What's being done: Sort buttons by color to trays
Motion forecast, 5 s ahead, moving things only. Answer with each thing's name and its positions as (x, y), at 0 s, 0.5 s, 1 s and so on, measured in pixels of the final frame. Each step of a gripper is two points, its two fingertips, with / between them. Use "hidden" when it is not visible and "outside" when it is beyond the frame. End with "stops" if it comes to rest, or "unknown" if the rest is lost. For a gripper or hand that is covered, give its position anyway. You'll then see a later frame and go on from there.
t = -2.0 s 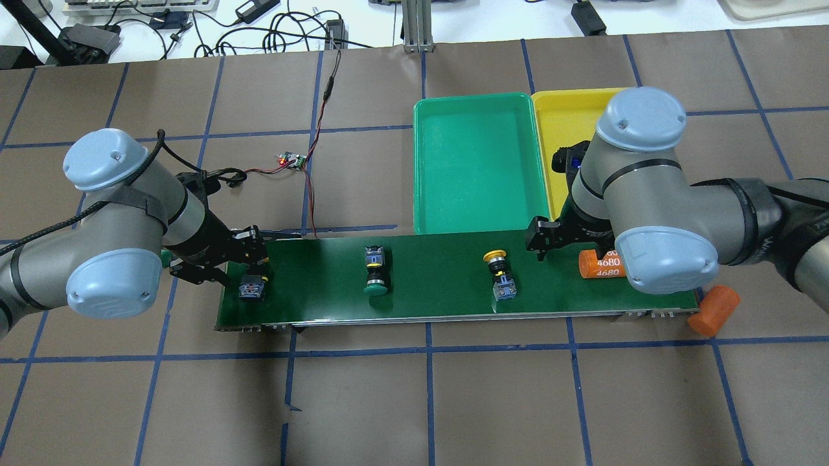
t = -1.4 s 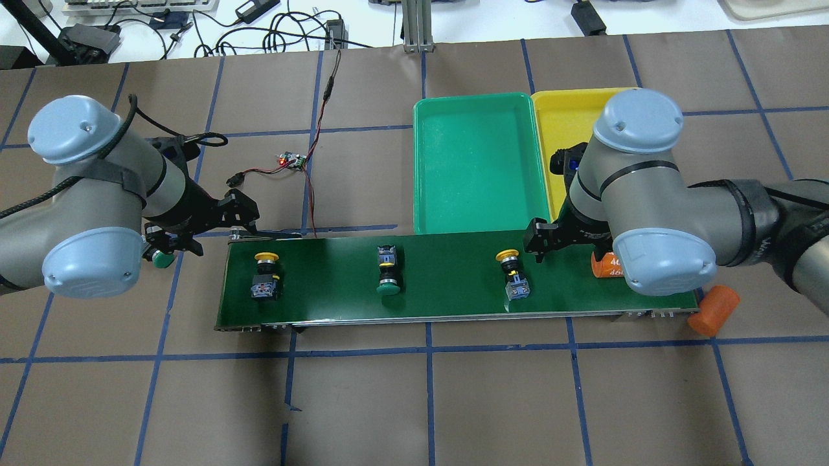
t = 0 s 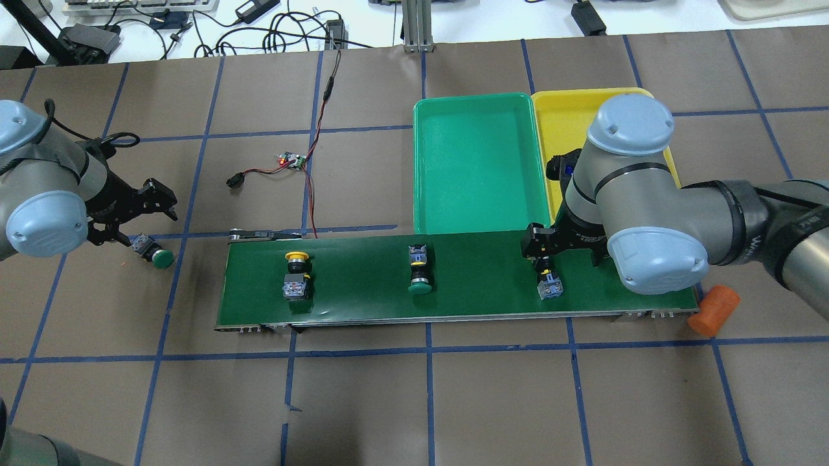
yellow push button: (545, 276) (554, 275) (562, 275) (574, 244) (585, 182) (588, 148) (584, 162) (584, 162) hidden hidden hidden
yellow push button: (297, 276) (307, 275) (317, 275) (326, 274) (336, 274) (346, 273) (357, 273) (367, 273) (377, 272) (387, 272) (396, 271)
green push button: (418, 269) (429, 269) (439, 268) (449, 267) (459, 267) (469, 266) (480, 265) (490, 265) (501, 265) (511, 265) (516, 258)
green push button: (152, 251) (152, 251) (152, 251) (152, 247) (168, 228) (202, 225) (233, 251) (238, 264) (247, 265) (259, 264) (268, 264)
orange cylinder with white print: hidden hidden (680, 260) (687, 259) (719, 266) (746, 273) (746, 273) (746, 273) (746, 273) hidden hidden
robot's left gripper: (132, 240)/(174, 217) (129, 248)/(172, 226) (123, 254)/(164, 232) (139, 247)/(158, 237) (152, 213)/(171, 207) (199, 206)/(219, 203) (232, 238)/(252, 239) (235, 248)/(255, 250) (222, 245)/(262, 248) (186, 222)/(238, 223) (143, 211)/(207, 209)
robot's right gripper: (538, 261)/(591, 260) (535, 266)/(587, 265) (549, 267)/(573, 267) (557, 250)/(576, 250) (578, 162)/(595, 161) (579, 132)/(598, 131) (562, 138)/(610, 136) (530, 183)/(581, 180) (496, 241)/(547, 238) (491, 263)/(538, 262) (505, 263)/(523, 262)

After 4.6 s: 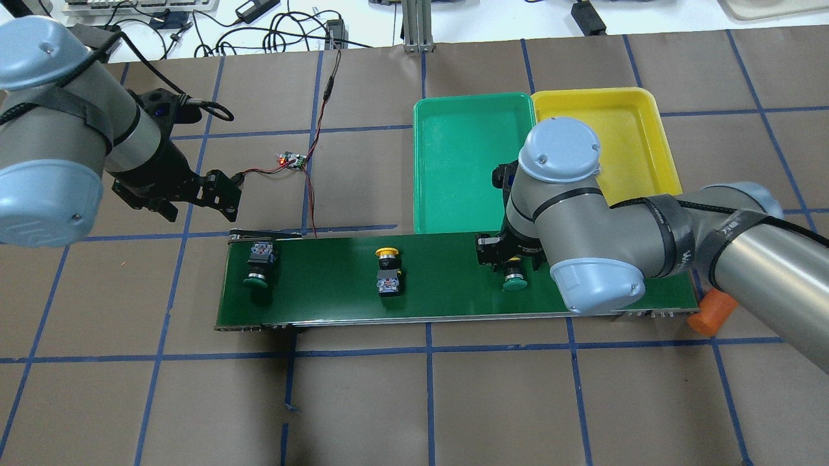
yellow push button: (389, 272) (398, 271) (407, 271) (416, 270) (426, 270) (437, 269) (448, 269) (459, 269) (469, 268) (480, 268) (490, 268)
green push button: (513, 265) (516, 256) (519, 191) (519, 129) (495, 142) (482, 150) (482, 150) (482, 150) (482, 150) hidden hidden
green push button: (260, 264) (269, 264) (278, 264) (286, 264) (296, 263) (307, 263) (318, 263) (329, 263) (339, 263) (350, 262) (360, 261)
robot's left gripper: (179, 218)/(234, 218) (138, 212)/(202, 210) (121, 227)/(189, 225) (166, 234)/(232, 233) (184, 232)/(249, 234) (160, 219)/(227, 221) stops
robot's right gripper: (493, 264)/(535, 263) (505, 259)/(523, 259) (514, 167)/(531, 168) (515, 126)/(532, 127) (502, 129)/(550, 132) (516, 163)/(568, 165) (538, 170)/(591, 162) (529, 167)/(579, 158) (499, 179)/(548, 168) (461, 221)/(512, 214) (466, 258)/(515, 251)

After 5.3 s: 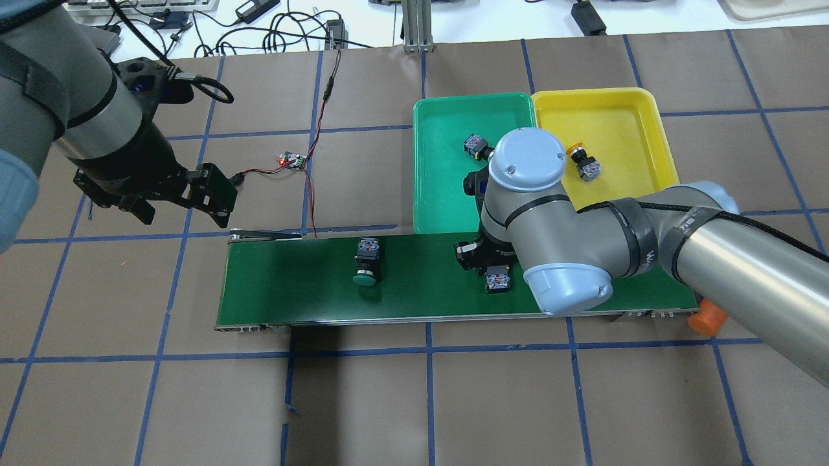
yellow push button: (496, 268) (519, 227) (560, 173) (561, 176) (565, 177) (566, 177) (566, 177) (566, 177) hidden hidden hidden
green push button: (367, 261) (377, 261) (389, 260) (400, 260) (410, 259) (420, 259) (431, 258) (440, 258) (449, 258) (458, 258) (464, 258)
robot's right gripper: (477, 267)/(509, 262) (506, 224)/(528, 222) (554, 157)/(574, 156) (550, 162)/(578, 161) (546, 164)/(582, 162) (546, 169)/(584, 166) (546, 204)/(587, 201) (539, 237)/(582, 235) (533, 235)/(583, 233) (496, 245)/(547, 243) (462, 252)/(512, 251)

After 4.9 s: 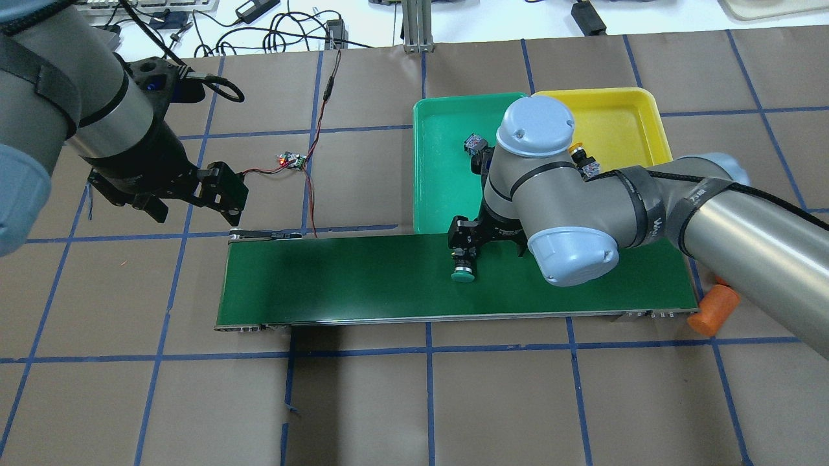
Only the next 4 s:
green push button: (464, 258) (465, 255) (468, 236) (471, 217) (467, 193) (456, 167) stops
robot's right gripper: (467, 251)/(518, 251) (456, 253)/(506, 252) (448, 250)/(491, 249) (461, 226)/(483, 226) (454, 153)/(475, 153) (445, 131)/(491, 130) (457, 106)/(517, 105) (472, 109)/(542, 109) (483, 101)/(552, 101)

